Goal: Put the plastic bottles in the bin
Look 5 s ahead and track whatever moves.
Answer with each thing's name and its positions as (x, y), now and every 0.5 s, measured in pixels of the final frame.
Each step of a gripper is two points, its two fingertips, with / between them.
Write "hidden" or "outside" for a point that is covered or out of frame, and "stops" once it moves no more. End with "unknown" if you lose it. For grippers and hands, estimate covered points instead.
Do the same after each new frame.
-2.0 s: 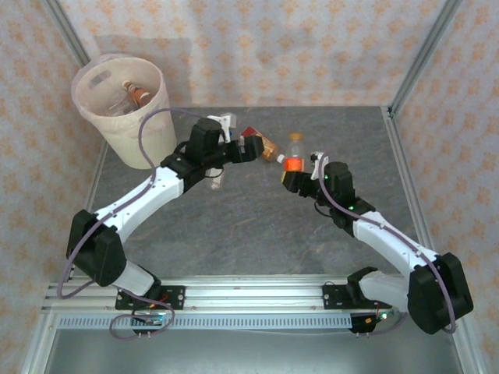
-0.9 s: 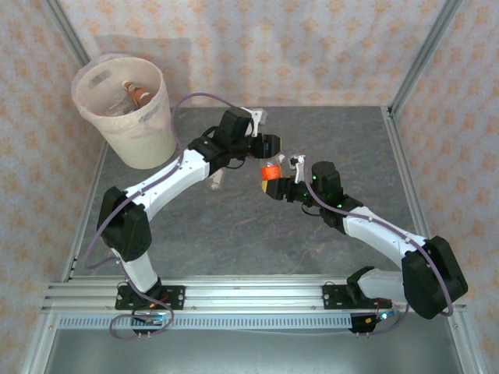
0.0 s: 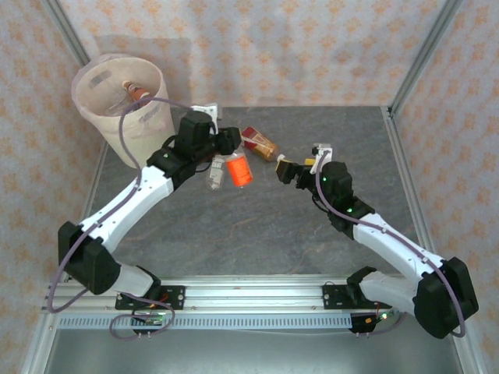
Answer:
clear bottle with orange label: (237, 162) (192, 138) (147, 87) (105, 77) hidden hidden hidden (109, 90) stops
robot's left gripper: (227, 133)/(237, 132) (167, 107)/(179, 104) (113, 59)/(126, 54) (67, 59)/(77, 51) (76, 58)/(89, 56) (97, 41)/(131, 45) (118, 56)/(151, 51) (180, 120)/(210, 116) (200, 165)/(227, 168) (202, 172)/(225, 177) (210, 172)/(225, 176)
robot's right gripper: (281, 161)/(305, 161) (293, 157)/(318, 163) (293, 158)/(318, 164) (294, 160)/(319, 166) (294, 162)/(320, 168) (294, 161)/(320, 168) (296, 160)/(322, 167) (299, 160)/(323, 170) stops

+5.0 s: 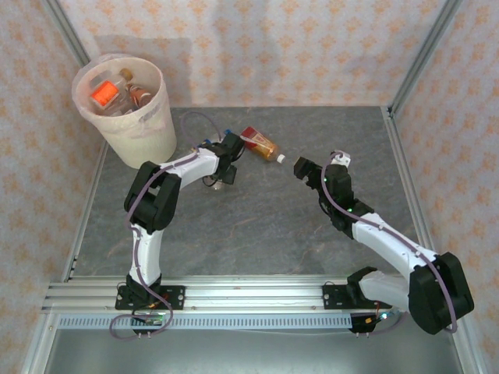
small clear bottle with white cap: (219, 168) (221, 154) (209, 120) (133, 60) (126, 57) hidden (143, 86) stops
robot's left gripper: (210, 172)/(225, 176) (212, 161)/(227, 164) (197, 133)/(214, 134) (129, 84)/(147, 78) (114, 73)/(130, 67) (120, 87)/(146, 71) (116, 76)/(143, 60) (142, 85)/(167, 72) (135, 79)/(161, 66) (198, 111)/(228, 106) (192, 145)/(221, 138)
robot's right gripper: (303, 160)/(326, 170) (296, 162)/(318, 169) (282, 165)/(302, 165) (281, 163)/(301, 163) (283, 162)/(304, 164) (285, 161)/(307, 163) (285, 160)/(307, 163) (286, 160)/(309, 162) (287, 159)/(309, 162) (296, 160)/(320, 166) (281, 159)/(305, 159)

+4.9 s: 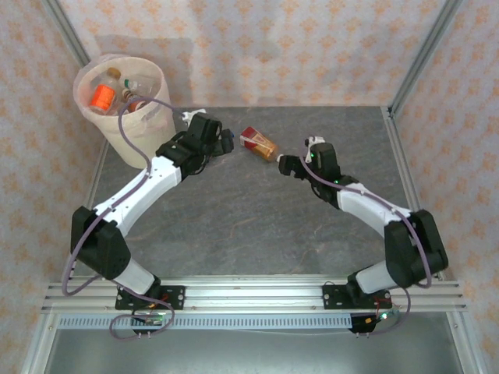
amber bottle with red label: (261, 145) (261, 145) (261, 142) (264, 150) (280, 152) (276, 159) (278, 156) (267, 157) (262, 156) (177, 115) (105, 83)
robot's left gripper: (195, 144)/(224, 137) (183, 148)/(212, 140) (177, 152)/(205, 143) (191, 154)/(218, 147) (220, 153)/(243, 148) (246, 161)/(267, 156) (259, 152)/(277, 148) (254, 152)/(274, 147) (253, 146)/(266, 143) (152, 98)/(170, 89) (74, 77)/(89, 61)
robot's right gripper: (284, 160)/(309, 161) (270, 160)/(293, 152) (263, 155)/(280, 145) (270, 164)/(282, 159) (278, 171)/(292, 170) (272, 178)/(284, 177) (271, 173)/(283, 173) (263, 177)/(274, 176) (261, 178)/(278, 173) (286, 157)/(311, 156) (285, 159)/(309, 161)

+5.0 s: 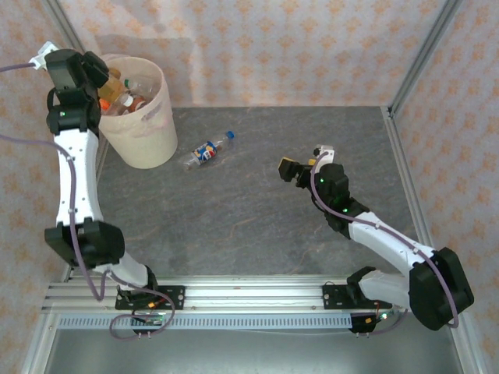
amber bottle with red label: (105, 83) (114, 100) (119, 104) (125, 105) hidden hidden hidden hidden hidden hidden hidden
Pepsi bottle with blue cap: (207, 151) (207, 151) (207, 151) (207, 151) (207, 151) (207, 151) (208, 151) (208, 150) (201, 126) (184, 90) (117, 50)
robot's left gripper: (75, 76)/(89, 61) (81, 100)/(103, 77) (105, 87)/(128, 66) (122, 106)/(144, 87) (157, 86)/(188, 80) (205, 132)/(229, 144) (197, 139)/(216, 154) (198, 149)/(213, 159) (201, 150)/(210, 155) (178, 95)/(191, 99) (107, 57)/(122, 58)
robot's right gripper: (285, 159)/(309, 161) (284, 159)/(308, 161) (282, 161)/(306, 163) (282, 161)/(306, 163) (283, 160)/(307, 163) (291, 155)/(315, 160) (293, 155)/(318, 161) (297, 156)/(323, 161) stops

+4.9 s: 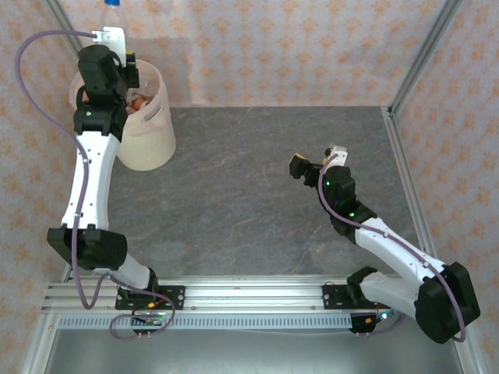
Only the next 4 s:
Pepsi bottle with blue cap: (116, 47) (121, 61) (121, 68) (119, 82) (118, 92) stops
robot's left gripper: (109, 53)/(124, 54) (111, 65)/(125, 69) (113, 75)/(127, 77) (111, 85)/(130, 80) (95, 68)/(127, 57) (112, 83)/(140, 71) (111, 71)/(142, 58) (140, 120)/(170, 114) (128, 178)/(157, 168)
robot's right gripper: (298, 155)/(324, 160) (297, 155)/(323, 160) (297, 156)/(323, 161) (297, 156)/(322, 161) (296, 157)/(322, 162) (296, 159)/(322, 164) (305, 155)/(331, 161) (344, 157)/(371, 170) (362, 172)/(387, 188)

